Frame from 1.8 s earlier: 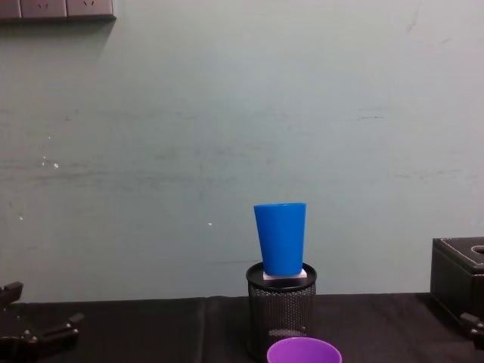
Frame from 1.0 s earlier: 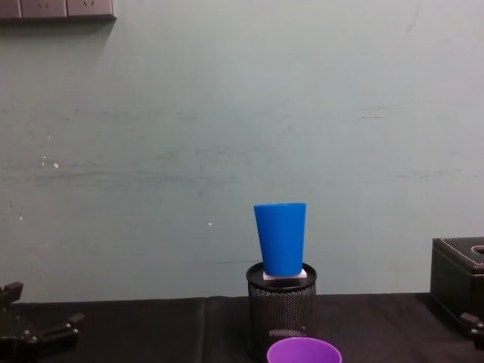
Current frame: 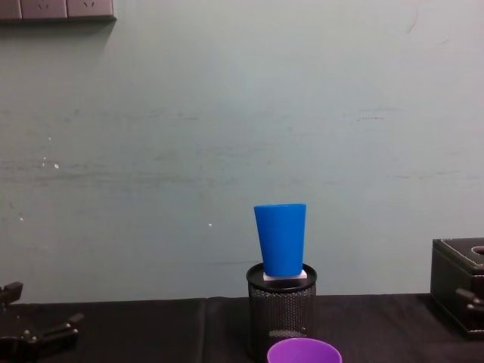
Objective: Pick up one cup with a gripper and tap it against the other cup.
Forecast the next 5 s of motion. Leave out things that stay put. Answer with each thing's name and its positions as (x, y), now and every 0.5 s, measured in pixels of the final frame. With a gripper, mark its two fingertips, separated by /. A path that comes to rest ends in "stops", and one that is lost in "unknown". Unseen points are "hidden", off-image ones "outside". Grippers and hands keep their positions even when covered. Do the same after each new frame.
purple plastic cup: (304, 354) (304, 354) (304, 354) (304, 354) (304, 354) (304, 354) (304, 354) (303, 354) (297, 338) (299, 277) (301, 258)
robot's right gripper: (461, 300)/outside (445, 328)/outside outside/(403, 361) outside/(354, 361) outside/(334, 350) outside/(317, 347) outside/(310, 345) outside/(304, 349) (267, 357)/(298, 325) (266, 258)/(295, 236) (269, 235)/(296, 217)

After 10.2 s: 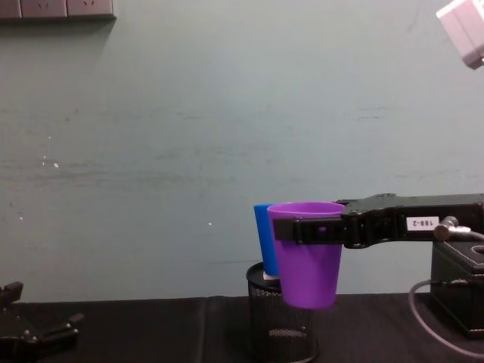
purple plastic cup: (307, 253) (299, 237) (297, 223) (297, 213) (288, 205) (284, 205) (280, 206) (275, 206) (271, 208) stops
blue plastic cup: (281, 238) (281, 238) (281, 238) (280, 233) (270, 232) (264, 234) stops
robot's right gripper: (277, 230)/(306, 215) (272, 214)/(303, 204) (270, 202)/(302, 192) (273, 192)/(304, 185) (264, 183)/(295, 177) (258, 183)/(290, 177) (256, 184)/(287, 179) (252, 186)/(282, 181) (249, 186)/(280, 181) (245, 187)/(276, 182) (245, 186)/(276, 181)

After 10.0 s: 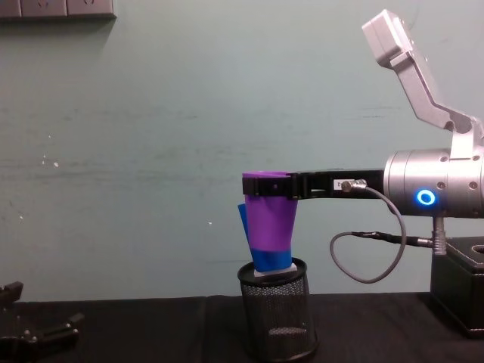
purple plastic cup: (270, 209) (270, 209) (271, 228) (283, 235) (291, 250) (303, 280) (314, 315) (321, 333) (327, 341) (333, 346) (330, 349)
blue plastic cup: (267, 235) (267, 235) (281, 238) hidden (281, 238) stops
robot's right gripper: (246, 187)/(277, 182) (246, 187)/(276, 183) (246, 206)/(277, 198) (257, 210)/(290, 202) (261, 221)/(294, 212) (274, 253)/(306, 239) (280, 309)/(313, 287) (288, 337)/(321, 312) (293, 355)/(326, 329) (299, 361)/(333, 337) outside/(332, 342)

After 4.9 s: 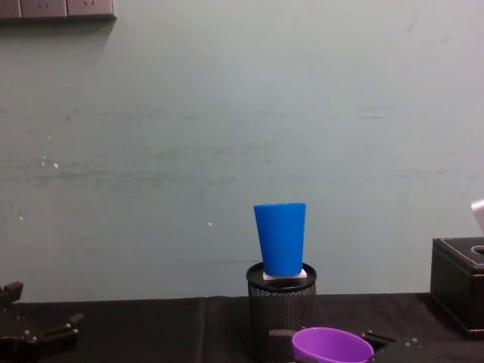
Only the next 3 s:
purple plastic cup: (333, 349) (321, 352) (317, 355) stops
robot's right gripper: outside/(332, 341) outside/(320, 349) outside/(318, 349) (277, 361)/(324, 325) (346, 303)/(402, 283) (369, 322)/(429, 300) (371, 321)/(431, 299)

